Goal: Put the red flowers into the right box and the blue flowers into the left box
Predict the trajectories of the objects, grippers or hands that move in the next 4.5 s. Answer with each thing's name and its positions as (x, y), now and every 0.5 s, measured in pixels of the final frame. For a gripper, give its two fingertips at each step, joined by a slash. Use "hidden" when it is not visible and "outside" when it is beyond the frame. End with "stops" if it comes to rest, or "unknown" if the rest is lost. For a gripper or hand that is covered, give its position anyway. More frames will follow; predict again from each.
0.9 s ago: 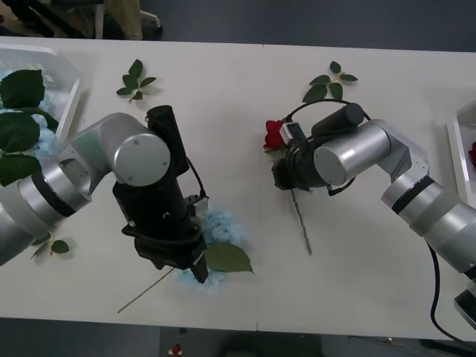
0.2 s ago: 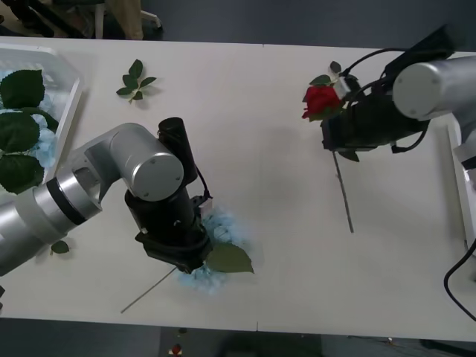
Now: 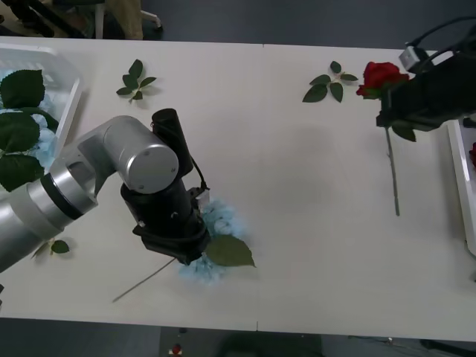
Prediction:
blue hydrangea: (204, 245) (91, 110) hidden hidden hidden hidden hidden hidden hidden hidden
left gripper: (182, 260)/(188, 263) (63, 123)/(66, 129) outside outside outside (146, 124)/(175, 148) (191, 157)/(212, 193) (204, 149)/(216, 196) (214, 142)/(225, 192) (216, 144)/(227, 193)
right gripper: (381, 122)/(388, 120) outside outside outside outside outside (451, 168)/(458, 130) (396, 199)/(398, 152) (340, 209)/(334, 159) (322, 213)/(317, 163)

